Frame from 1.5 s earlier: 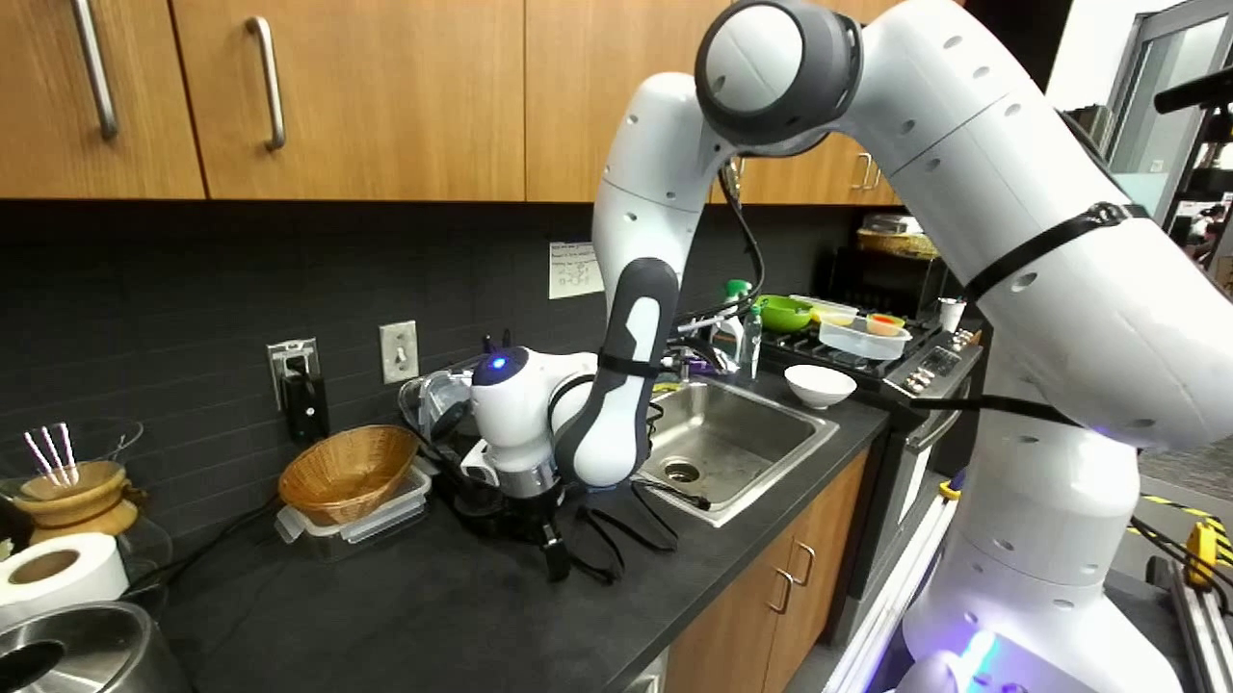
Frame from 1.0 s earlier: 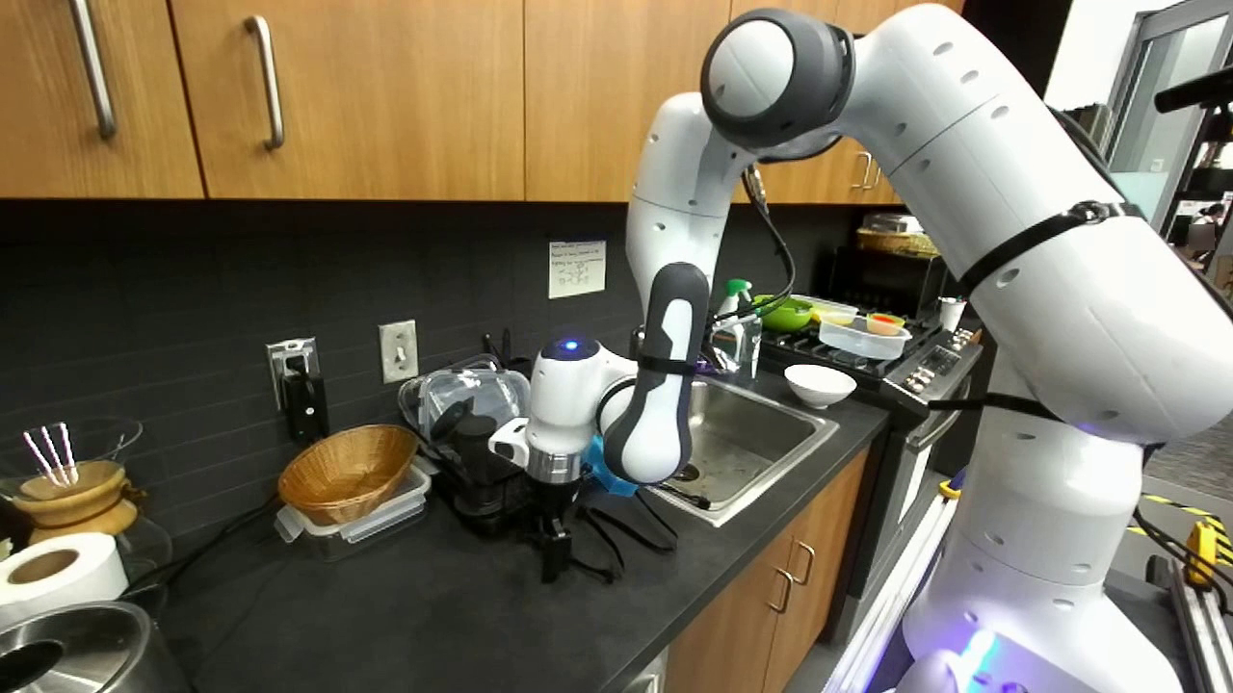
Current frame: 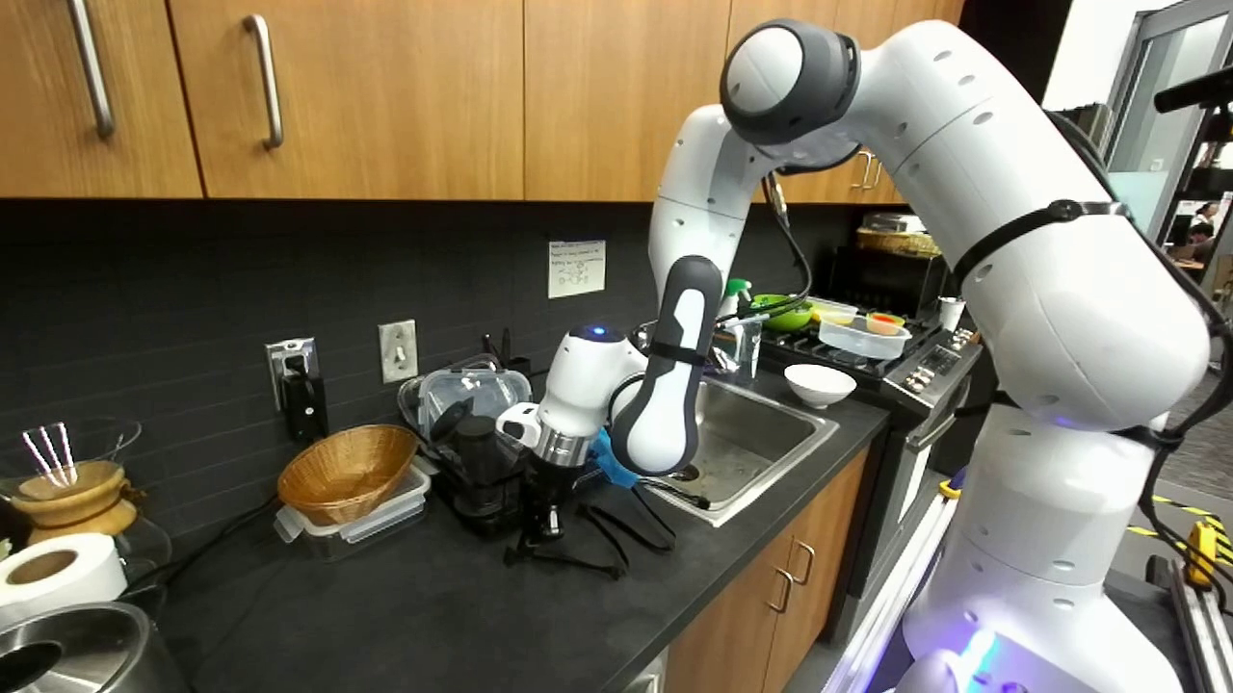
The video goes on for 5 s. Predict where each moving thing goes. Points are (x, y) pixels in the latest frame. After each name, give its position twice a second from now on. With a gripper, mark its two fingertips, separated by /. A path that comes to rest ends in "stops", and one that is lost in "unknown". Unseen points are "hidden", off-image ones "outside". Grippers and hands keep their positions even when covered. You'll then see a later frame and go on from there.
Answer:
gripper: (524, 548)/(525, 552) (522, 546)/(527, 557) (522, 546)/(528, 559) (524, 542)/(536, 572) (521, 541)/(541, 583) (522, 546)/(538, 582) (524, 562)/(530, 576) (522, 567)/(522, 568) (500, 576)/(501, 577) (488, 580)/(489, 581) (483, 578)/(484, 579)

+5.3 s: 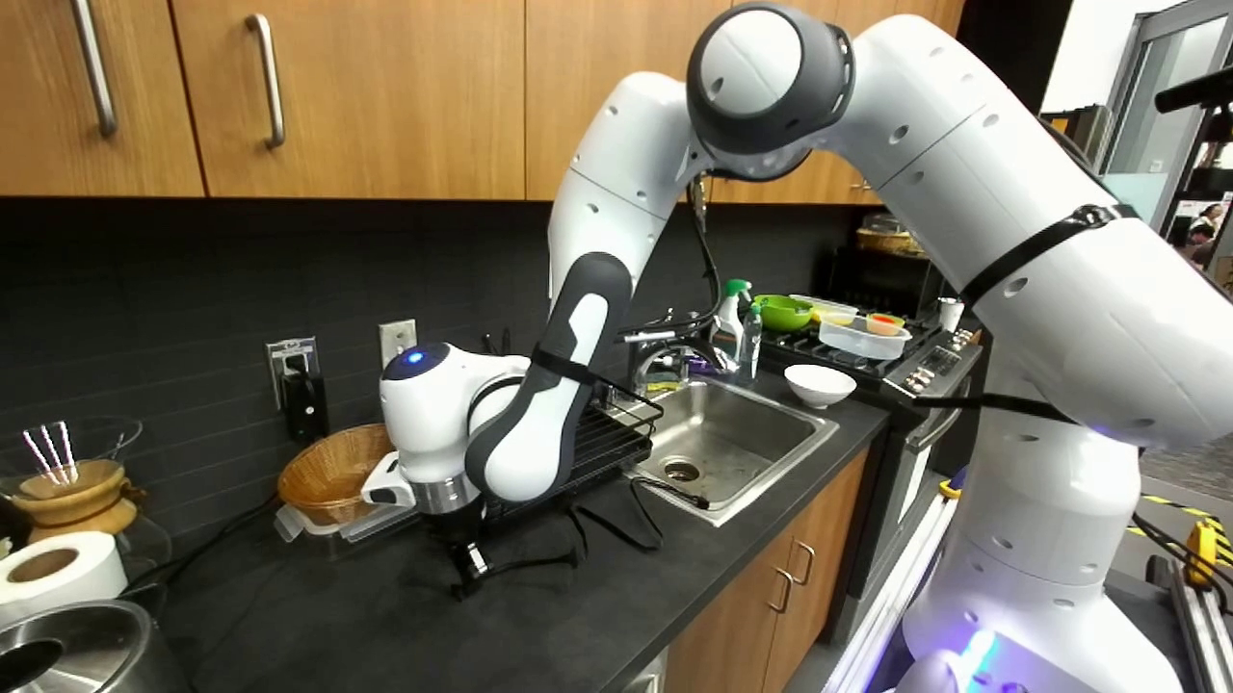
black strap: (591, 529) (583, 532) (576, 539) (570, 545) (566, 549) (562, 553) stops
gripper: (473, 583)/(473, 584) (454, 596)/(455, 597) (442, 612)/(443, 613) (435, 618)/(436, 619) (430, 624)/(430, 625) (419, 636)/(420, 637) (416, 641)/(417, 642) (409, 639)/(422, 650) (406, 637)/(425, 653) (407, 631)/(435, 654) (366, 650)/(428, 685)

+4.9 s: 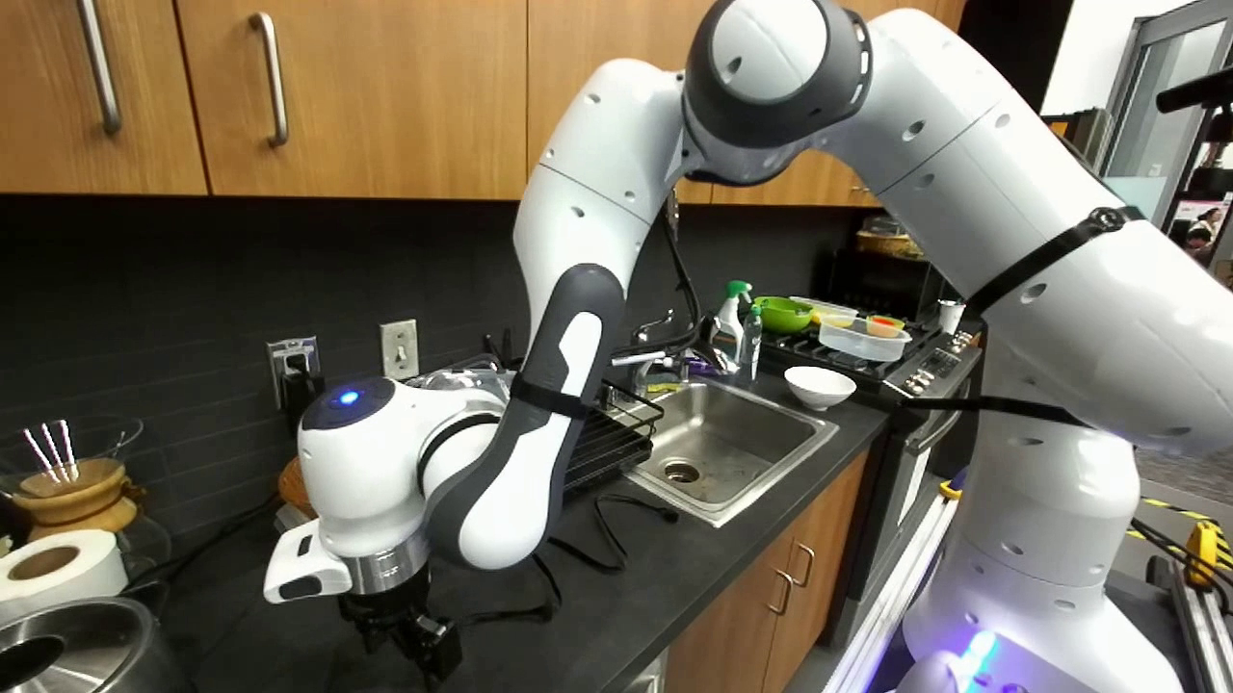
gripper: (380, 642)/(434, 676) (352, 655)/(422, 689) (364, 559)/(418, 616) (368, 408)/(386, 470) (348, 358)/(350, 420) (351, 358)/(353, 420) (365, 375)/(362, 434) (435, 418)/(412, 468) (493, 443)/(452, 485) (519, 471)/(464, 504) (571, 487)/(512, 512)

